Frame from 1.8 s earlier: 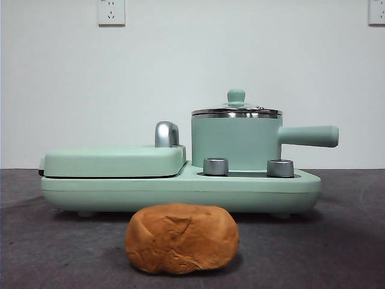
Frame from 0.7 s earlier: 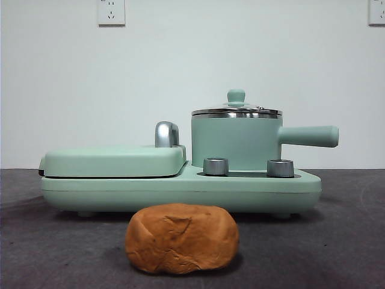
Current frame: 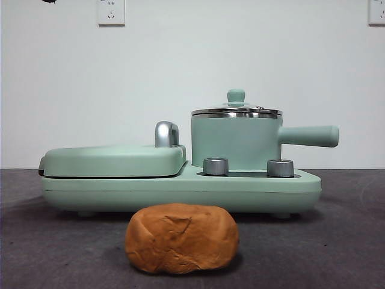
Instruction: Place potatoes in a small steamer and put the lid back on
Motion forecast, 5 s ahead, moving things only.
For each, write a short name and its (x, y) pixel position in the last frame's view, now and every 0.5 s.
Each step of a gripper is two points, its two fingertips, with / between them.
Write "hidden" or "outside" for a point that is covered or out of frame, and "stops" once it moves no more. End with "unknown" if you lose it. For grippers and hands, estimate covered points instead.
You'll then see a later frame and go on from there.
glass lid with green knob: (236, 107) (236, 107) (236, 107) (236, 107) (236, 107) (236, 107) (236, 107) (236, 107) (234, 97) (217, 58) (182, 38)
left gripper: (52, 2)/(55, 1) (52, 6)/(55, 3) (77, 13)/(88, 1) (157, 40)/(172, 28) (198, 67)/(214, 60) (221, 88)/(241, 84) (229, 99)/(247, 96) (234, 101)/(246, 99) (235, 90)/(243, 88) (216, 45)/(226, 42) (181, 18)/(191, 16)
right gripper: outside (341, 22)/(353, 29) (338, 18)/(355, 31) (337, 16)/(355, 31) (336, 15)/(355, 31) (336, 16)/(357, 31) (337, 16)/(358, 32) (338, 18)/(359, 34) (340, 20)/(360, 36) (341, 24)/(360, 40) (320, 40)/(337, 55)

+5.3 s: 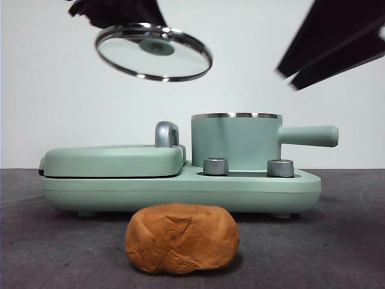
brown potato: (182, 238) (182, 238) (191, 232) (210, 219) (260, 93) (260, 50) (246, 69) hidden hidden hidden hidden
glass lid with green knob: (154, 52) (140, 23) (138, 21) (138, 22) (139, 22) (138, 23) (136, 27) (135, 28) (135, 28) (135, 29) (144, 32)
left gripper: (155, 32)/(165, 30) (141, 2)/(150, 0) (140, 1)/(149, 0) (140, 1)/(149, 0) (140, 1)/(149, 0) (139, 2)/(149, 0) (138, 6)/(147, 4) (137, 7)/(147, 5) (137, 8)/(147, 5) (137, 8)/(146, 6) (145, 12)/(155, 9)
right gripper: (281, 75)/(295, 88) (207, 158)/(216, 160) (189, 201)/(198, 205) (200, 200)/(210, 201) (248, 74)/(272, 77) (250, 35)/(276, 37) (233, 73)/(254, 74) (224, 119)/(240, 120) (227, 100)/(250, 101) (252, 54)/(277, 59) (300, 35)/(330, 43)

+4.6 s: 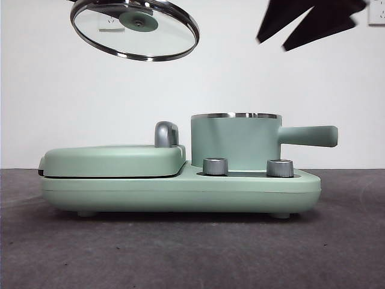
glass lid with green knob: (135, 29) (147, 32) (195, 62) (219, 79) (231, 94) (235, 104) stops
left gripper: (137, 8)/(146, 6) (147, 12)/(157, 10) (195, 50)/(205, 46) (219, 71)/(229, 68) (231, 88)/(241, 85) (236, 100)/(245, 97) (238, 103)/(247, 100) (237, 103)/(246, 100) (236, 103)/(246, 100) (235, 103)/(245, 100) (231, 103)/(244, 100)
right gripper: (259, 42)/(285, 49) (312, 33)/(343, 41) (347, 31)/(379, 41) (352, 35)/(383, 46) (357, 40)/(384, 51) (359, 43)/(384, 53) (360, 44)/(384, 54) (360, 44)/(384, 54) (360, 44)/(384, 54) (362, 46)/(384, 57) (364, 49)/(384, 60)

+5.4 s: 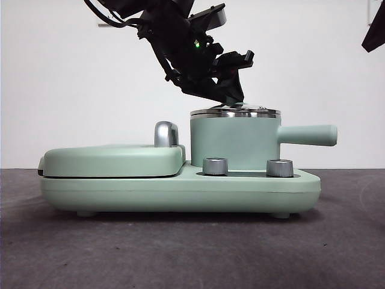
left gripper: (226, 102)/(243, 100) (209, 69)/(226, 67) (170, 51)/(188, 43) (110, 45)/(130, 34) (66, 46)/(80, 37) (52, 39)/(57, 35) (22, 13)/(26, 8) outside outside outside outside
right gripper: (365, 50)/(384, 61) (366, 51)/(384, 63) (325, 56)/(356, 70) (280, 60)/(319, 75) (276, 60)/(301, 70) (284, 59)/(290, 63) (283, 57)/(289, 61) (283, 56)/(289, 61) (282, 51)/(288, 56) (281, 45)/(287, 49) outside

